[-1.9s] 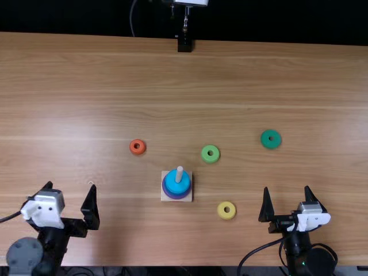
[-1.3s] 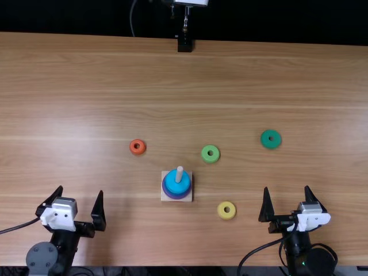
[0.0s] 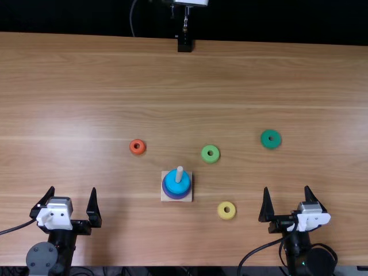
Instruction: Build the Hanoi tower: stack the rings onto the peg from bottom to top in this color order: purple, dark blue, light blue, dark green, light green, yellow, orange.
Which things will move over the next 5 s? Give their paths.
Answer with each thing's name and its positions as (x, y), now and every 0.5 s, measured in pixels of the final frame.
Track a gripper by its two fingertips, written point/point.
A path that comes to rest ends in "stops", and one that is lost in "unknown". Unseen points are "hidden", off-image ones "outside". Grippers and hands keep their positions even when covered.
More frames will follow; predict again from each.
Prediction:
robot's right gripper: (266, 187)/(305, 185) (266, 187)/(305, 185) (286, 185)/(333, 183) (281, 147)/(325, 145) (277, 112)/(316, 112) (265, 127)/(298, 128) (261, 127)/(293, 128) (260, 126)/(291, 127) (258, 129)/(289, 131) (258, 132)/(288, 134) (262, 134)/(283, 135)

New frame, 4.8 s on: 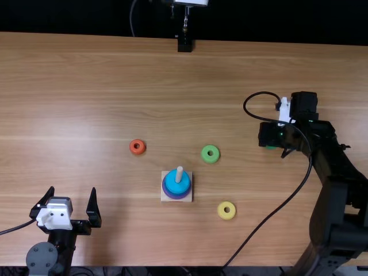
dark green ring: (271, 139) (267, 144) (263, 149) hidden hidden hidden hidden hidden hidden (181, 163) (181, 163)
robot's right gripper: (259, 134)/(285, 135) (263, 134)/(282, 134) (250, 146)/(270, 144) (222, 140)/(244, 132) (200, 155)/(220, 142) (182, 169)/(201, 153) (176, 171)/(195, 155) (172, 165)/(191, 149) (167, 170)/(186, 153) stops

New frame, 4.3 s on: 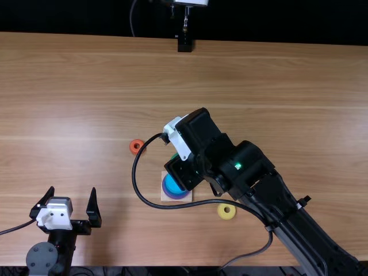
dark green ring: (181, 163) (181, 163) (181, 163) hidden hidden (178, 179) stops
robot's right gripper: (167, 170)/(186, 153) (167, 169)/(186, 153) (167, 170)/(185, 153) (165, 170)/(184, 154) (165, 171)/(185, 154) (162, 174)/(188, 151) (165, 157)/(195, 135) (180, 142)/(211, 125) (184, 148)/(213, 135) (193, 156)/(222, 144) (193, 157)/(221, 145)

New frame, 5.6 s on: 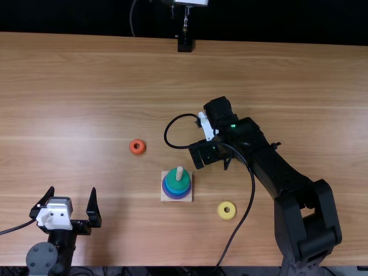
robot's right gripper: (193, 157)/(221, 145) (193, 159)/(221, 147) (199, 157)/(215, 150) (199, 158)/(215, 151) (206, 156)/(223, 149) (199, 159)/(217, 149) (180, 168)/(198, 154) (172, 176)/(189, 160) stops

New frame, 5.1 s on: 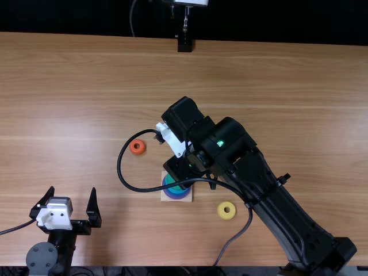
robot's right gripper: (172, 175)/(189, 160) (172, 175)/(189, 160) (173, 177)/(190, 163) (173, 177)/(189, 162) (171, 176)/(188, 161) (171, 178)/(187, 164) (159, 171)/(183, 151) (138, 144)/(167, 122) (178, 123)/(215, 106) (202, 171)/(235, 153) (207, 197)/(238, 181)

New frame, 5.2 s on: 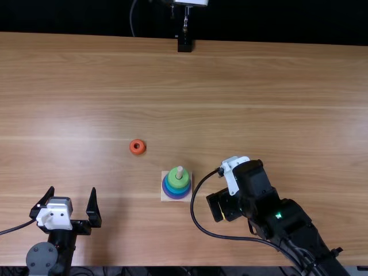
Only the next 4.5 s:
robot's right gripper: (207, 198)/(238, 182) (212, 211)/(242, 195) (212, 219)/(242, 204) (208, 216)/(236, 200) (207, 220)/(235, 202) (212, 218)/(231, 206) (212, 210)/(227, 201) (213, 193)/(230, 182) (193, 168)/(211, 154) (180, 173)/(197, 158)

